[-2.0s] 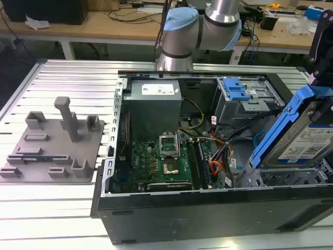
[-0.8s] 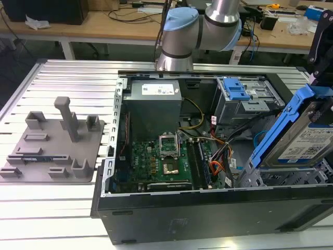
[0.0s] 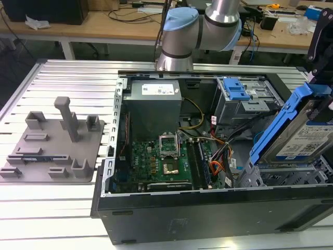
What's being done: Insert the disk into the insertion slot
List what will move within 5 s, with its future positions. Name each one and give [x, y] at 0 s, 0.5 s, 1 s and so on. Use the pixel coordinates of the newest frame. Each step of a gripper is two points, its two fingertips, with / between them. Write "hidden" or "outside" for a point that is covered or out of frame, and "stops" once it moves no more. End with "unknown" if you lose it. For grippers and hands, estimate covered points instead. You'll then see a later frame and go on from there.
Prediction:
hard disk in blue caddy: [304, 127] [303, 125] [303, 124] [305, 124] [307, 124] [307, 124] [308, 124] [309, 123] [312, 119] stops
gripper: [307, 104]/[319, 119] [306, 102]/[317, 117] [306, 102]/[317, 117] [308, 102]/[319, 117] [310, 102]/[321, 117] [310, 102]/[321, 117] [310, 102]/[321, 117] [312, 100]/[323, 115] [314, 97]/[325, 111] [313, 94]/[324, 108] [312, 96]/[323, 110]

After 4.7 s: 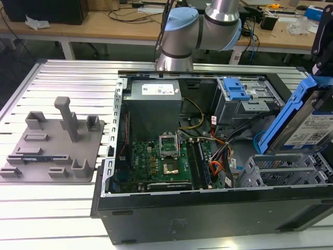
hard disk in blue caddy: [311, 117] [310, 118] [309, 119] [309, 120] [308, 120] [308, 121] [308, 121] [308, 122] [307, 124] stops
gripper: [313, 95]/[324, 109] [311, 96]/[322, 110] [310, 97]/[320, 110] [309, 99]/[319, 112] [309, 99]/[319, 112] [309, 99]/[319, 112] [308, 100]/[319, 113] [309, 101]/[319, 114] [308, 102]/[318, 116] [307, 104]/[317, 118] [306, 105]/[316, 119]

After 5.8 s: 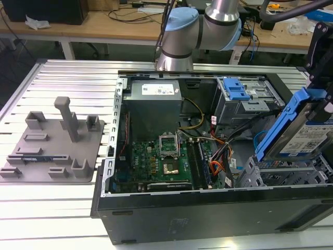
hard disk in blue caddy: [306, 127] [306, 128] [305, 129] [304, 131] [302, 133] [301, 136] [298, 140] [295, 144] [290, 151] [280, 164] [270, 179]
gripper: [307, 106]/[316, 120] [306, 107]/[316, 121] [305, 109]/[315, 122] [304, 110]/[314, 124] [303, 113]/[312, 126] [301, 115]/[310, 129] [298, 119]/[307, 133] [295, 124]/[303, 137] [291, 130]/[299, 143] [288, 132]/[297, 148] [286, 127]/[301, 153]

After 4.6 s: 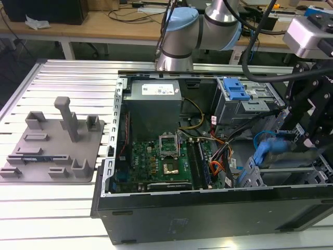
hard disk in blue caddy: [278, 167] [270, 179] stops
gripper: [287, 131]/[298, 150] [285, 127]/[301, 153] [283, 123]/[298, 148] [282, 122]/[298, 145] [284, 127]/[303, 148] [288, 131]/[310, 150] [296, 134]/[312, 147] [297, 133]/[310, 143] [294, 134]/[306, 144] [287, 128]/[297, 137] [290, 122]/[299, 129]

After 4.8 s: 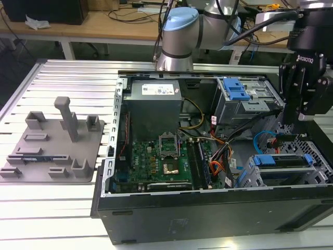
gripper: [288, 125]/[298, 133] [287, 121]/[296, 129] [285, 126]/[293, 133] [284, 128]/[292, 136] [284, 130]/[292, 138] stops

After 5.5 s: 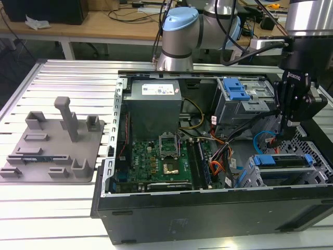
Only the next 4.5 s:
gripper: [286, 135]/[288, 136] [286, 135]/[288, 136] [289, 134]/[291, 136] [287, 133]/[289, 135] [285, 135]/[287, 137] [287, 137]/[288, 139] [292, 138]/[294, 141] [294, 139]/[296, 141] [294, 141]/[296, 143] [296, 144]/[298, 147]

